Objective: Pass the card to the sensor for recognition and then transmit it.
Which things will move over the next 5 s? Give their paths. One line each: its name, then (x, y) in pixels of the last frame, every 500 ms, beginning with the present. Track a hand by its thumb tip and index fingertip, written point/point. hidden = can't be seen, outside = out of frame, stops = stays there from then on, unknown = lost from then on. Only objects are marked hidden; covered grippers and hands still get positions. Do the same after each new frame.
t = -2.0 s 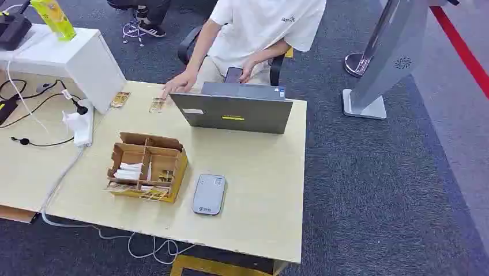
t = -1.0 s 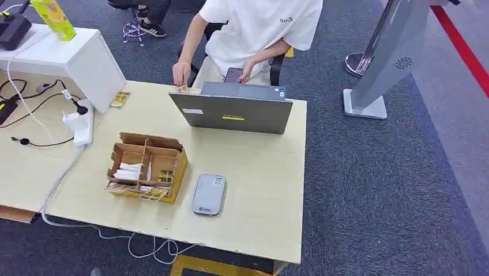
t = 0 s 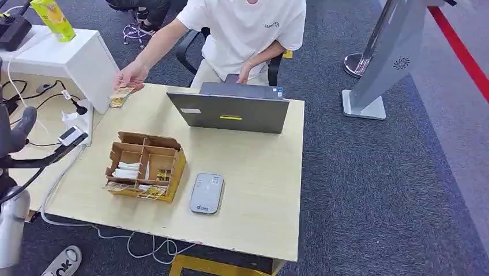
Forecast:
gold printed card: (121, 94) (85, 105) (74, 111) (78, 113) (83, 115) (85, 116) (86, 117) (117, 125) (167, 140) (207, 152) hidden
left robot hand: (31, 110)/(0, 61) (57, 116)/(40, 65) (72, 119)/(62, 75) (80, 119)/(72, 89) (88, 118)/(82, 103) (92, 119)/(87, 109) (93, 119)/(89, 110) (121, 128)/(118, 119) (167, 143)/(165, 134) (203, 157)/(203, 148) (199, 170)/(201, 162)
human hand on the left: (125, 85)/(117, 90) (85, 94)/(79, 98) (104, 96)/(97, 100) (160, 94)/(153, 98) (217, 92)/(208, 96) (241, 91)/(231, 95) (244, 91)/(231, 95) (245, 91)/(232, 95) (247, 91)/(234, 96) stops
human hand on the right: (238, 82)/(242, 85) (237, 81)/(240, 85) (235, 79)/(237, 83) (232, 76)/(235, 81) (229, 72)/(232, 78) (229, 71)/(231, 77) (230, 72)/(231, 78) (231, 72)/(232, 78) stops

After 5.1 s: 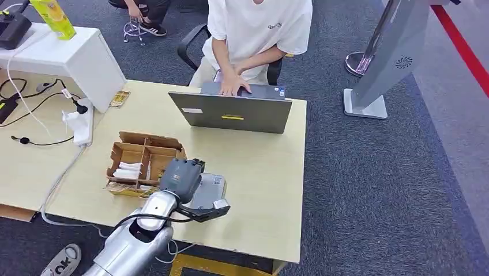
gold printed card: hidden hidden (201, 175) (185, 131) (161, 90) (148, 81) (157, 90) (166, 99) (172, 104) stops
left robot hand: (199, 172)/(201, 165) (202, 178)/(204, 170) (201, 176)/(202, 166) (182, 134)/(181, 123) (156, 95)/(154, 83) (142, 91)/(140, 77) (163, 125)/(164, 101) (184, 159)/(188, 124) (193, 198)/(200, 155) (183, 245)/(193, 198) (151, 223)/(151, 177)
human hand on the left: (251, 91)/(235, 96) (251, 91)/(235, 96) (248, 90)/(234, 96) (221, 84)/(215, 94) (146, 77)/(151, 88) (135, 64)/(142, 80) (153, 69)/(160, 81) (171, 74)/(179, 82) (200, 80)/(203, 86) (246, 88)/(235, 95) (247, 91)/(235, 95)

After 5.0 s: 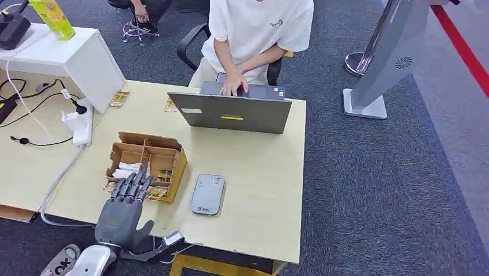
gold printed card: (154, 194) (154, 194) (154, 194) (154, 194) (154, 194) (154, 193) (154, 191) (176, 168) (186, 152) (155, 116) (137, 96)
left robot hand: (151, 223)/(151, 177) (133, 213)/(128, 168) (138, 204)/(134, 161) (143, 202)/(139, 169) (147, 199)/(144, 177) (150, 197)/(148, 183) (151, 195)/(150, 185) (172, 174)/(171, 166) (174, 162)/(176, 153) (146, 125)/(145, 115) (120, 107)/(119, 83)
human hand on the left: (247, 91)/(235, 95) (247, 91)/(235, 95) (247, 91)/(235, 95) (246, 92)/(235, 95) (244, 92)/(235, 95) (243, 91)/(235, 95) (241, 87)/(235, 95) (180, 87)/(173, 92) (154, 94)/(151, 107) (139, 89)/(144, 101) (137, 91)/(137, 94)

